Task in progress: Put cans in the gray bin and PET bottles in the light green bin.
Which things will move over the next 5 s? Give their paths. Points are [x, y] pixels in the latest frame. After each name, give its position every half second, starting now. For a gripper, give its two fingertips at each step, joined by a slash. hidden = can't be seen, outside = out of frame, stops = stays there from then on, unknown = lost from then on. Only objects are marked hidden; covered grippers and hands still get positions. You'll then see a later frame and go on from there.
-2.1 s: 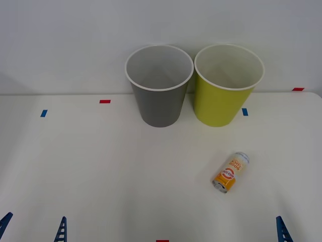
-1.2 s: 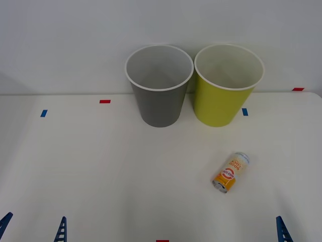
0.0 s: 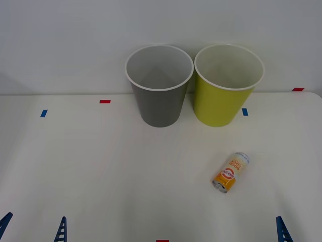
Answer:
robot's right gripper: [282, 219]/outside [281, 220]/outside [285, 220]/outside [277, 200]/outside [279, 178]/[320, 180] [278, 167]/[314, 172] [269, 161]/[302, 173] [253, 155]/[282, 172] [242, 157]/[271, 178] [245, 154]/[275, 175] [232, 152]/[260, 172]

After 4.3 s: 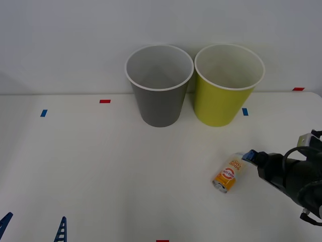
orange and white drink can: [231, 172] [231, 172] [231, 172] [231, 172] [231, 172] [231, 172] [231, 172] [231, 172] [232, 173] [234, 174] [238, 172]
robot's right gripper: [244, 156]/[275, 176] [237, 150]/[265, 171] [232, 153]/[260, 174] [229, 152]/[256, 175] [226, 156]/[253, 177] [222, 156]/[248, 177] [222, 155]/[247, 175] [221, 158]/[247, 178] [224, 162]/[243, 175] [233, 168]/[234, 169] [235, 168]/[236, 168]

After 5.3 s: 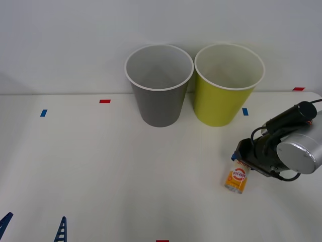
orange and white drink can: [241, 170] [248, 157] [256, 144] [257, 123] [241, 90] [221, 54] [201, 32] [180, 24] [172, 21] [170, 19] [168, 19]
robot's right gripper: [239, 160]/[239, 160] [246, 148]/[247, 148] [249, 128]/[250, 128] [250, 106]/[252, 106] [233, 70]/[234, 70] [210, 29]/[211, 29] [193, 8]/[194, 8] [169, 7]/[170, 7] [162, 4]/[163, 3] [162, 2]/[163, 1] [158, 3]/[159, 2]

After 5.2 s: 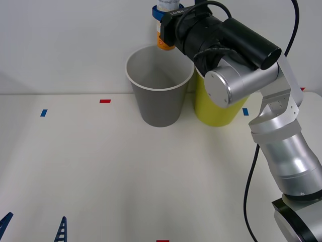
orange and white drink can: [168, 19] [158, 75] hidden hidden hidden hidden hidden hidden hidden hidden hidden
robot's right gripper: [157, 3]/[162, 2] [140, 5]/outside [146, 7]/outside [186, 10]/[226, 3] [221, 37]/[264, 30] [249, 63]/[296, 57] [267, 97]/[315, 90] [280, 133]/outside [292, 163]/outside [300, 186]/outside [295, 196]/outside

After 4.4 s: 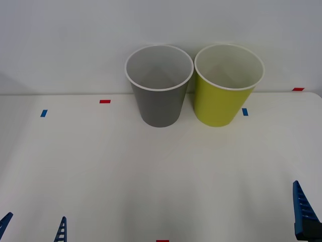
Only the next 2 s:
robot's right gripper: [299, 184]/outside [298, 194]/outside [294, 197]/outside stops

